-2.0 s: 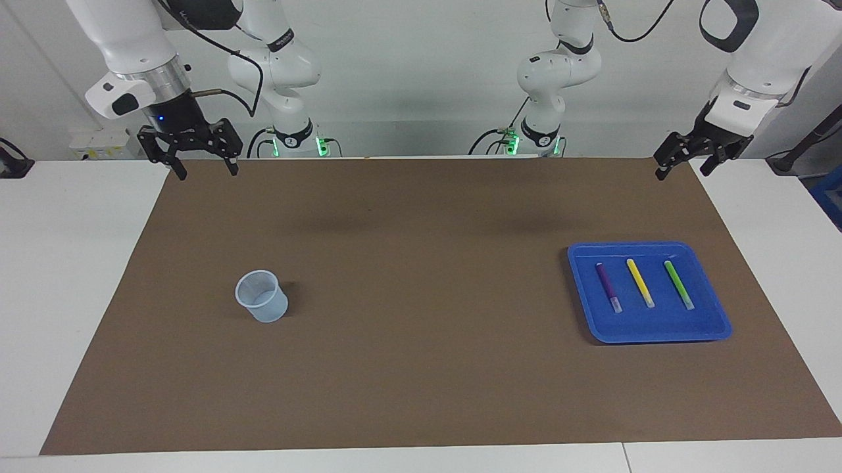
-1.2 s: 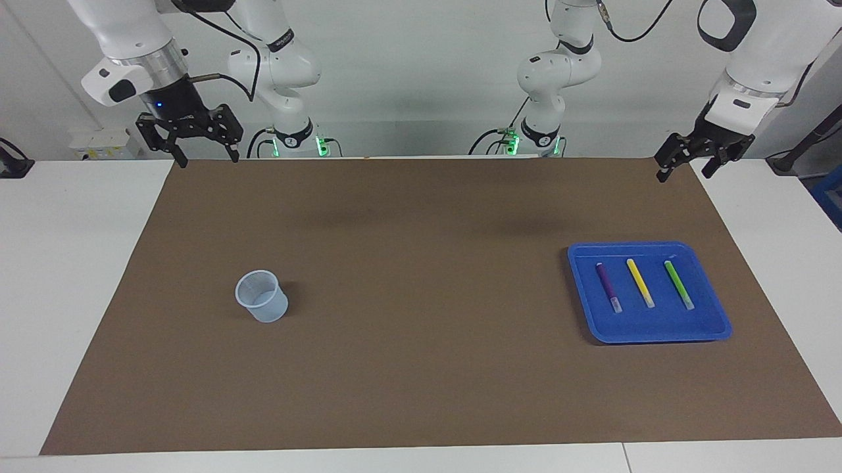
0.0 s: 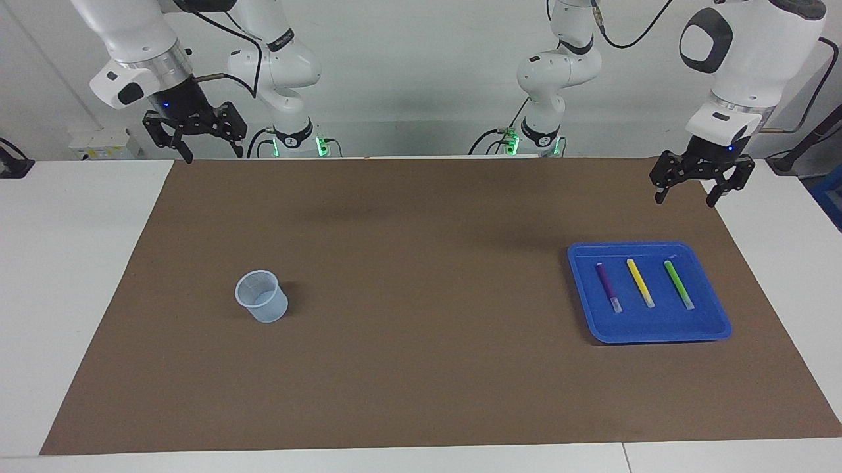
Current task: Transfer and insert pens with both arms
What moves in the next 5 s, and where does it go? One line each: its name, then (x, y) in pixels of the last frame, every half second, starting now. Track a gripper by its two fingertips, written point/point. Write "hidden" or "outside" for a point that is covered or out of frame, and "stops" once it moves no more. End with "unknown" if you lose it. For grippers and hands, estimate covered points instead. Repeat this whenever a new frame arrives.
robot's left gripper: (662, 200)/(710, 202) (660, 195)/(709, 198) (663, 203)/(709, 204) (671, 205)/(715, 205) (657, 197)/(697, 194) (660, 199)/(702, 197) (658, 223)/(698, 221) (645, 255)/(681, 251) (629, 262)/(664, 258) (605, 295)/(635, 290) (610, 296)/(637, 291)

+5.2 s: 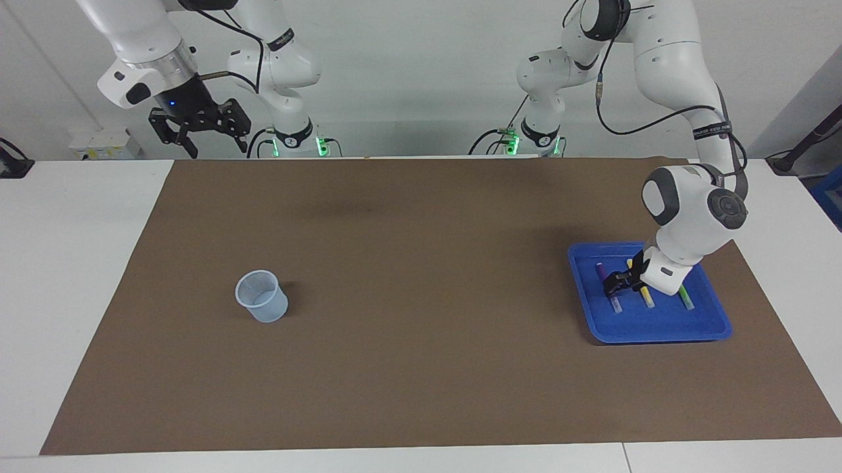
purple pen: (609, 288) (609, 288) (609, 287) (604, 276) (586, 259) (554, 251) (500, 244) (450, 241) (424, 230) stops
robot's left gripper: (608, 295)/(634, 290) (606, 295)/(627, 291) (610, 294)/(620, 292) (598, 285)/(604, 284) (598, 264)/(603, 262) (556, 260)/(558, 255) (501, 253)/(503, 246) (452, 251)/(453, 244) (426, 239)/(427, 233) stops
robot's right gripper: (197, 155)/(244, 150) (214, 155)/(260, 149) (257, 157)/(302, 152) (261, 172)/(305, 168) (310, 186)/(349, 186) (361, 189)/(392, 196) (378, 198)/(405, 205) (396, 212)/(429, 213) (394, 221)/(426, 219) (394, 225)/(424, 221) (398, 226)/(420, 223)

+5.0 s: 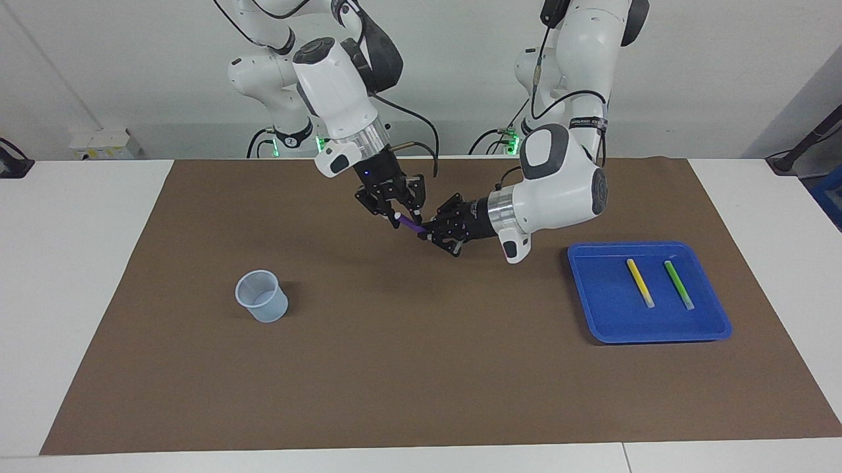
purple pen: (418, 229) (418, 229) (417, 231) (378, 235) (285, 256) (254, 262) (246, 267) (246, 276) (257, 289) (262, 296) (262, 297)
robot's left gripper: (421, 238)/(422, 231) (421, 237)/(422, 231) (422, 244)/(426, 219) (486, 248)/(490, 214) (519, 198)/(529, 169) (575, 231)/(595, 217) (621, 249)/(654, 245) (627, 264)/(661, 260) (657, 284)/(689, 278) (634, 296)/(662, 291) (633, 295)/(661, 289)
robot's right gripper: (399, 226)/(420, 223) (405, 226)/(414, 225) (403, 228)/(411, 226) (368, 233)/(377, 231) (273, 254)/(283, 250) (239, 260)/(249, 256) (237, 264)/(247, 260) (239, 278)/(249, 273) (243, 289)/(254, 284) (227, 294)/(269, 275) (224, 291)/(268, 272)

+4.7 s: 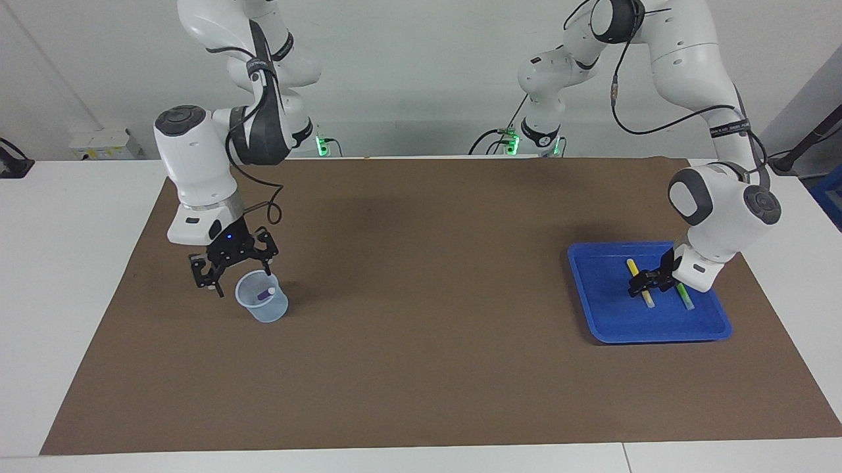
yellow pen: (641, 282) (641, 282) (640, 282) (638, 282) (634, 282) (638, 274) (620, 252) (563, 228) (507, 210) (474, 208) (446, 206)
robot's left gripper: (633, 295)/(661, 290) (631, 294)/(658, 289) (628, 296)/(651, 292) (631, 295)/(646, 292) (636, 292)/(641, 291) (640, 284)/(645, 283) (628, 264)/(633, 262) (568, 237)/(571, 233) (512, 222)/(514, 217) (479, 218)/(481, 212) (451, 218)/(453, 211)
robot's right gripper: (224, 294)/(267, 275) (227, 279)/(272, 261) (239, 241)/(283, 224) (258, 207)/(302, 196) (269, 196)/(312, 188) (305, 182)/(343, 182) (327, 172)/(359, 179) (374, 170)/(400, 178) (389, 175)/(413, 182) (409, 175)/(435, 179) (412, 185)/(436, 186)

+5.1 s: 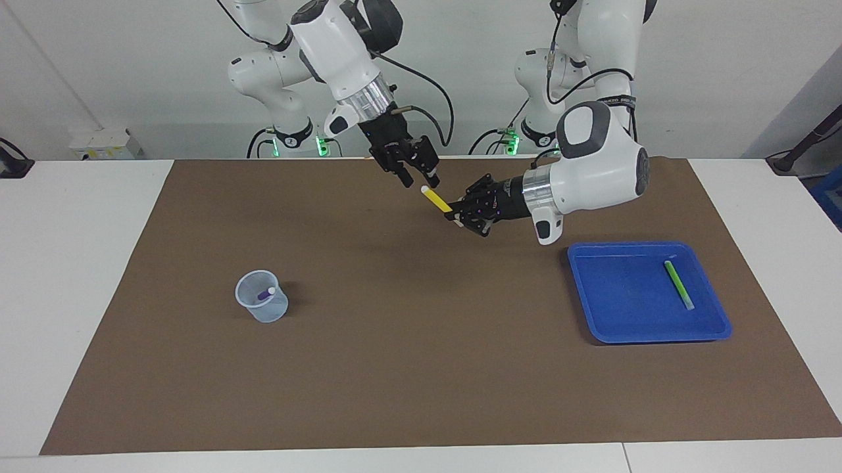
yellow pen: (442, 206) (440, 206) (438, 206) (438, 206) (438, 206) (436, 206) (435, 206) (435, 206) (425, 209) (395, 219) (343, 232)
robot's left gripper: (448, 217)/(450, 211) (444, 217)/(446, 211) (441, 215)/(443, 209) (441, 215)/(442, 209) (441, 216)/(442, 210) (441, 216)/(442, 210) (441, 216)/(442, 210) (441, 216)/(442, 210) (441, 223)/(445, 204) (455, 232)/(465, 201) (502, 233)/(517, 210)
robot's right gripper: (412, 185)/(436, 186) (407, 193)/(428, 191) (405, 196)/(424, 194) (407, 196)/(424, 194) (411, 197)/(426, 195) (420, 195)/(430, 194) (422, 197)/(432, 196) (423, 198)/(430, 197) (420, 200)/(428, 198) (393, 210)/(401, 208) (333, 229)/(341, 226)

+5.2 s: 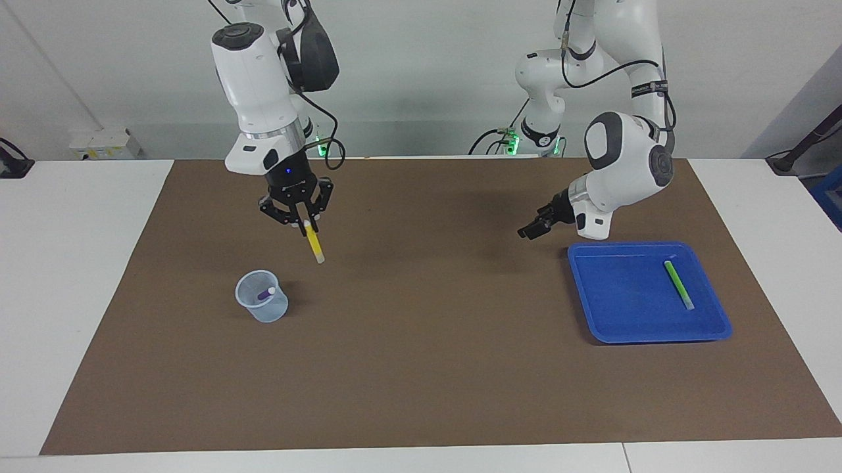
yellow pen: (313, 239) (268, 248) (257, 259) (260, 266) (266, 271) (268, 281) (263, 298) stops
green pen: (679, 285) (679, 285) (679, 285) (679, 285) (679, 285) (679, 285) (679, 285) (676, 285) (671, 282) (659, 272) (647, 264)
robot's left gripper: (520, 235)/(538, 216) (580, 250)/(605, 240) (626, 266)/(662, 263) (651, 282)/(686, 279) (657, 290)/(688, 288) (660, 291)/(688, 289) (665, 292)/(693, 289) (670, 294)/(684, 292) (674, 293)/(680, 293) (664, 281)/(670, 281) (633, 267)/(637, 265)
robot's right gripper: (306, 234)/(315, 231) (265, 242)/(273, 238) (254, 249)/(261, 244) (262, 258)/(267, 252) (266, 260)/(270, 254) (263, 264)/(273, 250) (256, 268)/(277, 239) (245, 255)/(275, 227) (272, 234)/(312, 211) (316, 216)/(357, 203) (345, 206)/(385, 200)

